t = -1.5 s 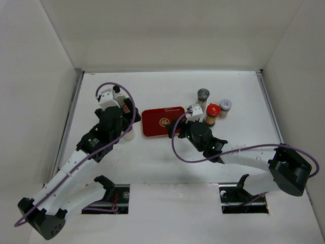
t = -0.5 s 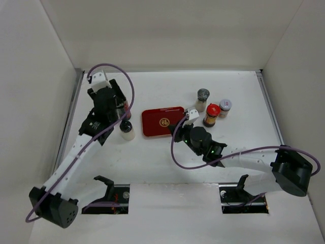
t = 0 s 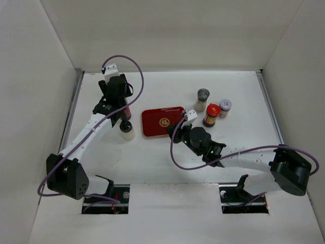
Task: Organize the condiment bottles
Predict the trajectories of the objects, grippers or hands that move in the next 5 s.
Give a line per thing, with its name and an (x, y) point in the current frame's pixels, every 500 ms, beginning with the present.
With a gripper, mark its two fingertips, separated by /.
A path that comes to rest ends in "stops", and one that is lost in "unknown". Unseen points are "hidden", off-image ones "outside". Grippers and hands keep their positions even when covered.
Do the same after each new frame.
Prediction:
tall clear bottle with red label: (122, 105) (123, 104) (123, 104) (144, 99) (151, 103) stops
robot's left gripper: (111, 90)/(123, 87) (114, 89)/(121, 87) (115, 87)/(122, 86) (137, 80)/(143, 80) (146, 86)/(152, 86) (142, 86)/(155, 86) (124, 100)/(138, 97) (120, 126)/(135, 123) (120, 123)/(134, 119) (117, 123)/(132, 118) (122, 120)/(137, 116)
robot's right gripper: (165, 128)/(168, 126) (166, 127)/(168, 126) (166, 127)/(170, 125) (169, 125)/(174, 124) (171, 123)/(176, 122) (171, 123)/(177, 122) (170, 122)/(180, 120) (169, 122)/(181, 120) stops

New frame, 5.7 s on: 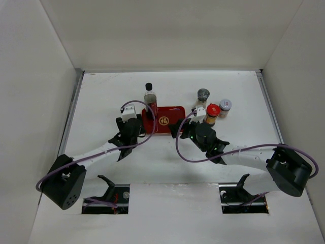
sauce jar with red lid: (211, 115) (211, 115) (211, 115) (211, 115) (211, 115) (210, 115) (200, 114) (180, 113) (165, 113) (166, 113) (170, 110)
robot's left gripper: (127, 125)/(139, 123) (131, 117)/(144, 116) (145, 116)/(157, 117) (141, 117)/(159, 116) (127, 119)/(144, 115) (125, 120)/(141, 116) (124, 120)/(140, 116) (121, 121)/(137, 115) stops
robot's right gripper: (168, 125)/(180, 122) (168, 125)/(180, 122) (172, 123)/(183, 121) (181, 115)/(194, 115) (206, 100)/(223, 105) (204, 110)/(221, 112) (200, 112)/(213, 113) (163, 105)/(176, 103) (158, 106)/(170, 104) (158, 102)/(171, 100) (174, 101)/(189, 100)

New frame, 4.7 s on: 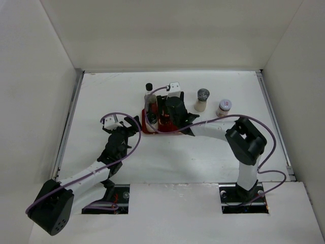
sauce jar with red lid: (166, 113) (174, 109) (180, 105) (182, 105) (180, 106) (180, 108) (173, 114) (169, 111) (168, 111) (166, 114) (167, 115)
robot's right gripper: (160, 102)/(174, 100) (180, 95)/(195, 95) (178, 103)/(194, 104) (176, 101)/(190, 107) (179, 100)/(192, 107) (180, 98)/(190, 104) (170, 104)/(181, 106) (165, 100)/(178, 100) (163, 107)/(176, 106) (160, 108)/(176, 106) (159, 110)/(175, 108)

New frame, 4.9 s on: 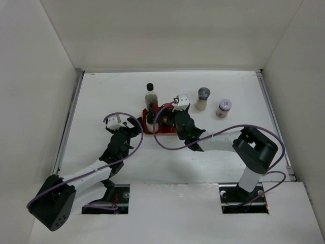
sauce jar with red lid: (167, 115) (167, 115) (167, 115) (166, 114) (166, 112) (169, 110) (175, 107) (173, 99) (174, 97) (173, 97) (176, 104)
robot's right gripper: (158, 110)/(174, 107) (160, 109)/(175, 107) (160, 112)/(173, 109) (160, 108)/(172, 105) (160, 103)/(172, 101) (163, 104)/(179, 102) (184, 94)/(200, 96) (168, 97)/(183, 96) (173, 93)/(188, 93) (168, 102)/(179, 100) (173, 106)/(184, 105)

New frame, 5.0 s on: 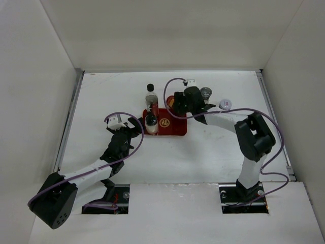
red rectangular tray: (165, 123) (161, 131) (161, 133) stops
white shaker with black cap: (151, 124) (147, 127) (146, 127) (146, 128) stops
sauce jar with red lid: (176, 105) (179, 115) (185, 122) (190, 127) (190, 128) (190, 127) (188, 121) (182, 113) (176, 116) (165, 121) (161, 122)
robot's left gripper: (126, 122)/(141, 118) (127, 122)/(142, 118) (128, 122)/(142, 117) (128, 122)/(142, 117) (128, 122)/(142, 117) (127, 121)/(141, 117) (126, 121)/(140, 116) (126, 121)/(140, 116) (125, 121)/(140, 116) (121, 121)/(135, 115) (114, 123)/(123, 116)
robot's right gripper: (173, 106)/(184, 105) (177, 111)/(188, 111) (180, 123)/(192, 122) (183, 127)/(198, 128) (179, 117)/(194, 116) (182, 117)/(193, 116) (183, 111)/(195, 111) (177, 108)/(190, 106) (173, 108)/(186, 105) (158, 113)/(171, 108) (154, 116)/(170, 111)

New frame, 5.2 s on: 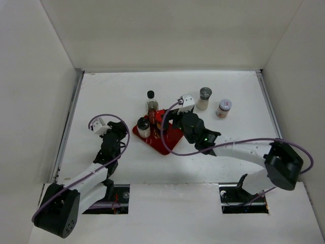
red rectangular tray: (158, 134) (158, 134) (160, 132) (162, 127) stops
white shaker with black cap: (144, 128) (144, 128) (145, 127) (149, 125) stops
sauce jar with red lid: (161, 121) (161, 121) (162, 119) (165, 114) stops
grinder with grey cap: (204, 99) (204, 99) (204, 99) (204, 99) (204, 99) (204, 99) (204, 99) (193, 112) (168, 123) (166, 124) (166, 124)
robot's left gripper: (117, 125)/(122, 121) (122, 129)/(125, 126) (123, 129)/(127, 125) (125, 129)/(129, 125) (125, 128)/(130, 123) (123, 128)/(132, 121) stops
robot's right gripper: (161, 114)/(177, 110) (174, 136)/(187, 135) (181, 130)/(184, 130) (186, 113)/(188, 113) (182, 98)/(197, 99) (199, 86)/(216, 88) (200, 92)/(212, 93) (188, 103)/(201, 103) (162, 118)/(174, 115) (158, 120)/(172, 116) (192, 99)/(209, 100)

